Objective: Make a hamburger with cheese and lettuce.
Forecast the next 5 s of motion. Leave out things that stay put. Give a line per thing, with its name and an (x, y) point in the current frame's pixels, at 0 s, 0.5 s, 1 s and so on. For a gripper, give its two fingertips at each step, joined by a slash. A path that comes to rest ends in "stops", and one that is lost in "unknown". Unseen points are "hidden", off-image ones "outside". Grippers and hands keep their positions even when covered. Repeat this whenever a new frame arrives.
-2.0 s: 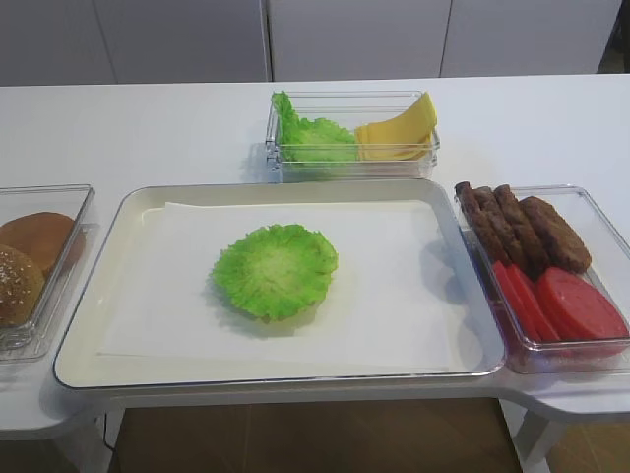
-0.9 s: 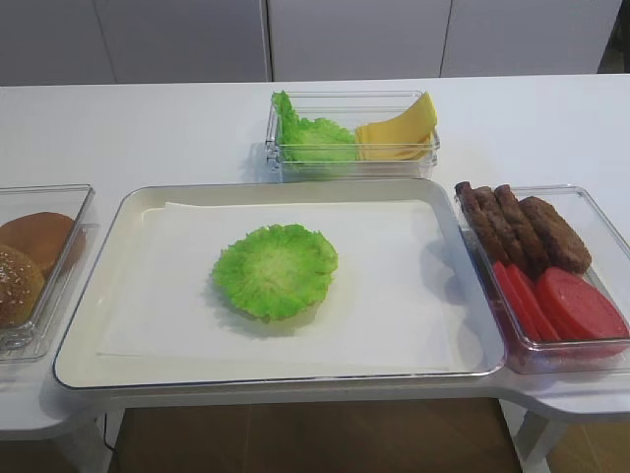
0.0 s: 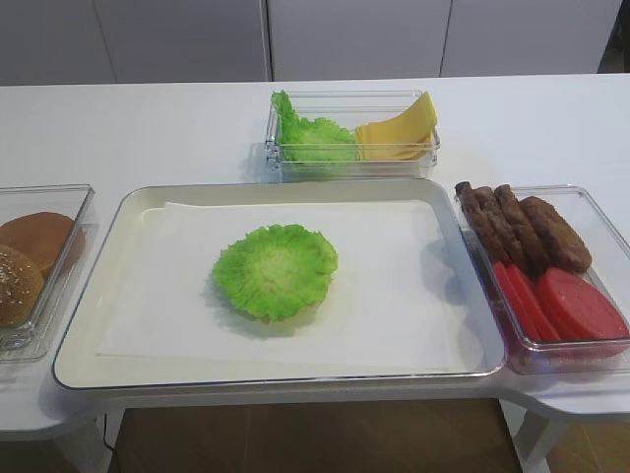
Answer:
black robot gripper: outside outside outside outside outside (514, 236)/(569, 232) (494, 285)/(530, 276) (494, 286)/(523, 277) (493, 286)/(516, 278) stops

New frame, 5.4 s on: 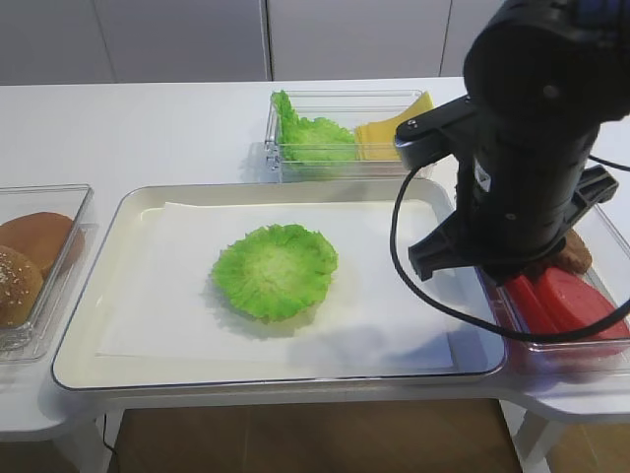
red tomato slice: (524, 304) (524, 297) (524, 291) (545, 250) (504, 149) (422, 175) (341, 202) (305, 218) (299, 227) (299, 232) (298, 235)
black robot gripper: (500, 286)/(513, 279) (505, 275)/(517, 270) (510, 265)/(521, 260) (530, 218)/(543, 212) (490, 111)/(505, 106) (403, 146)/(416, 140) (315, 181)/(326, 173) (277, 201)/(287, 192) (271, 211)/(282, 201) (272, 216)/(283, 206) (270, 220)/(286, 203)

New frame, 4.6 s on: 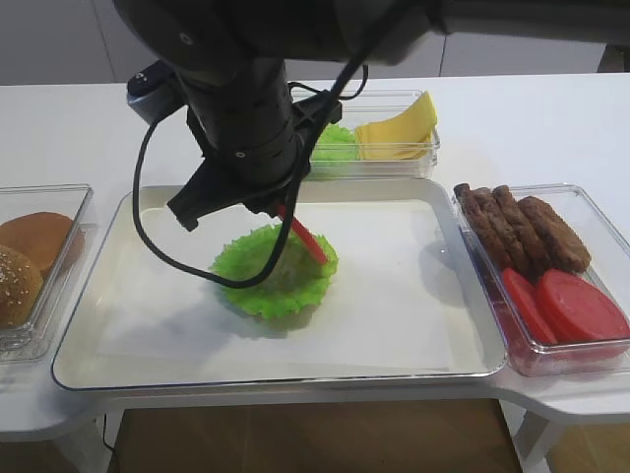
red tomato slice: (300, 233) (297, 236) (283, 256) (273, 271) stops
black robot gripper: (273, 217)/(283, 207) (268, 221)/(287, 201) (254, 233)/(292, 203) (265, 226)/(319, 194) (341, 173)/(400, 153) (418, 119)/(480, 113) (476, 78)/(541, 82) outside outside outside outside

